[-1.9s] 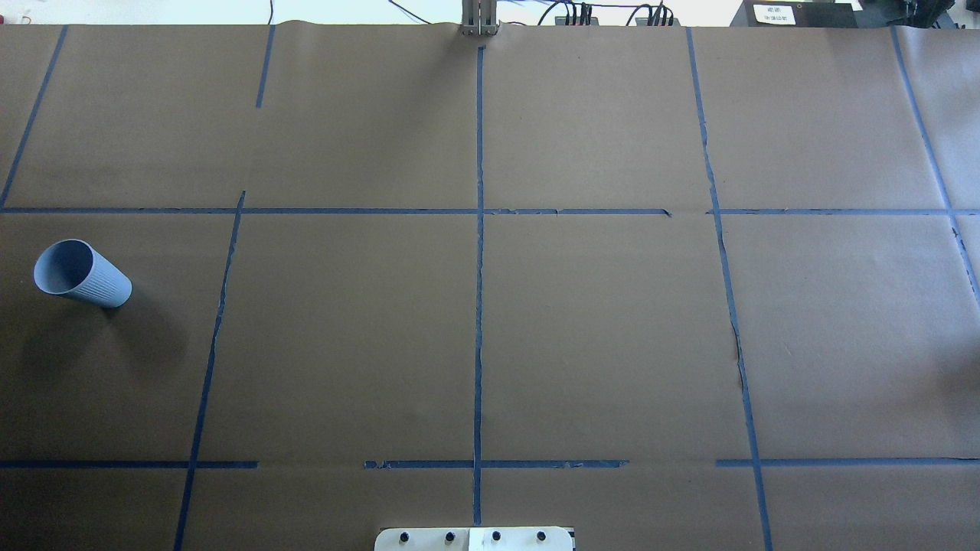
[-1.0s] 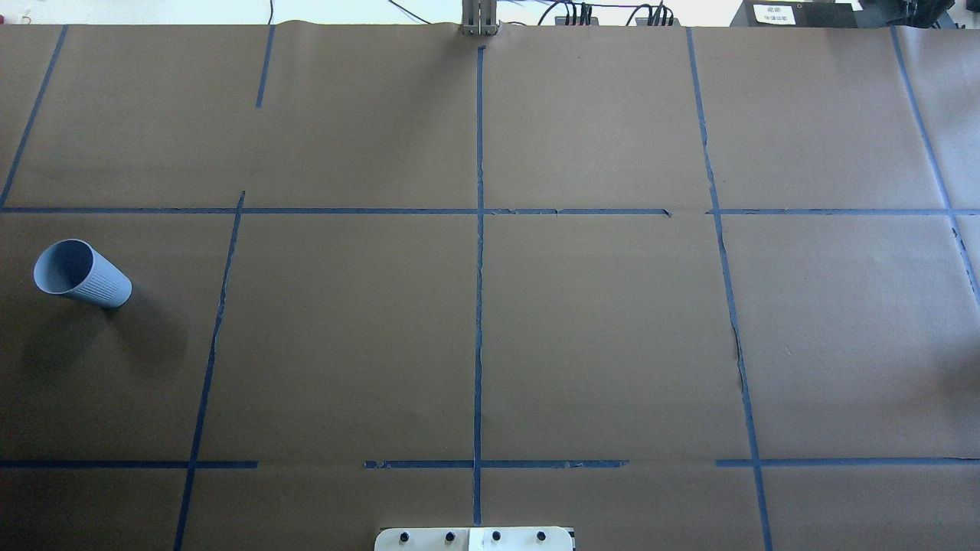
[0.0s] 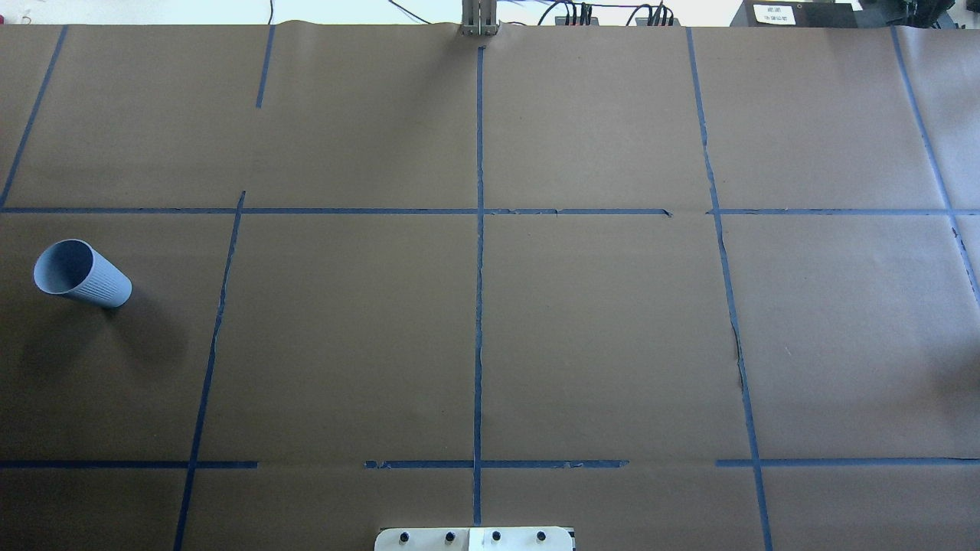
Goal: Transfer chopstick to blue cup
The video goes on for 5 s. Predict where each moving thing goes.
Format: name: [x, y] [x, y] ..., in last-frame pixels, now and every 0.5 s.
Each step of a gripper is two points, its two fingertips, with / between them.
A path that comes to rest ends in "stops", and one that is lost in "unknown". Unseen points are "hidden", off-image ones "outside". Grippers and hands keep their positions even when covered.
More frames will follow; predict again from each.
blue ribbed cup: [83, 274] [83, 274] [83, 274] [83, 274] [83, 274] [92, 268] [150, 223] [264, 220] [443, 264] [462, 279] [469, 285]
robot's left gripper: outside outside outside/[37, 248] [16, 276]/[72, 269] [44, 281]/[71, 279] [65, 275]/[67, 275] [124, 231]/[127, 231] [324, 249]/[328, 248] [427, 274]/[430, 273] [448, 296]/[454, 294] [434, 300]/[478, 285]

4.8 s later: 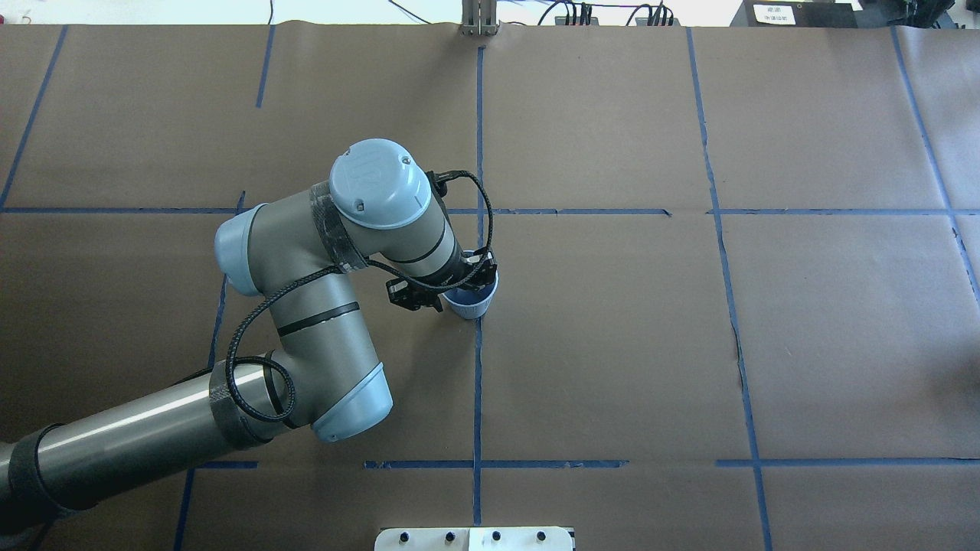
robot's left gripper: [443, 304]/[472, 294] [403, 271]/[463, 249] [325, 210]/[394, 189] [305, 188]/[374, 166] stops

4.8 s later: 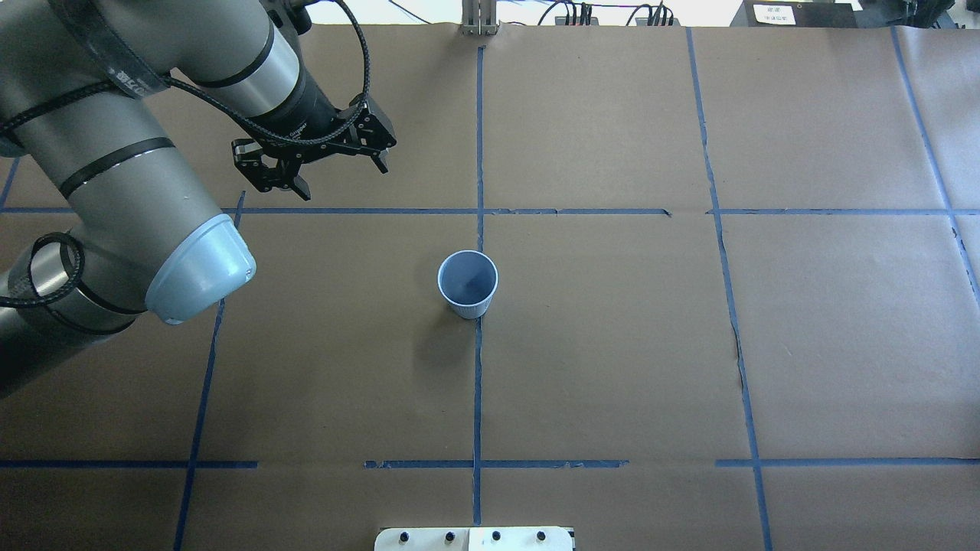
pink chopstick: hidden hidden hidden [669, 92] [546, 147] [460, 191] [457, 206] [472, 230] [472, 237] [472, 245] [472, 245]
robot's left gripper: [311, 193]/[381, 168] [285, 193]/[355, 174] [211, 162]/[282, 154] [121, 133]/[193, 136] [44, 123]/[118, 134] [34, 128]/[108, 139] [32, 137]/[105, 147] [32, 139]/[105, 149] [25, 140]/[98, 150] outside/[18, 153] outside
robot's right gripper: outside outside outside [668, 2]/[673, 2] [527, 103]/[532, 103] [450, 130]/[455, 130] [457, 146]/[462, 146] [452, 150]/[478, 150] [454, 159]/[528, 159] [626, 164]/[701, 153] [839, 137]/[907, 118]

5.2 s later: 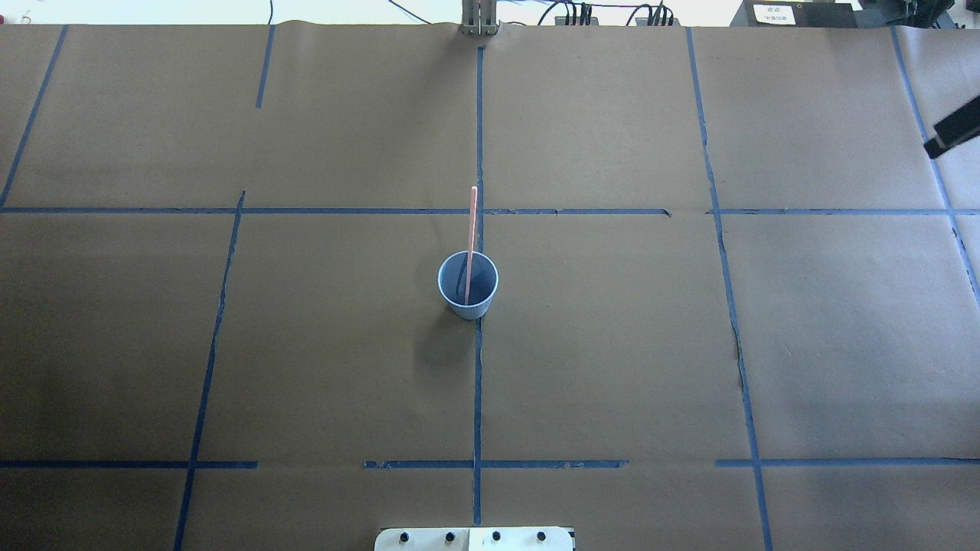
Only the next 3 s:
robot's right gripper: [935, 157]/outside outside outside outside outside outside outside

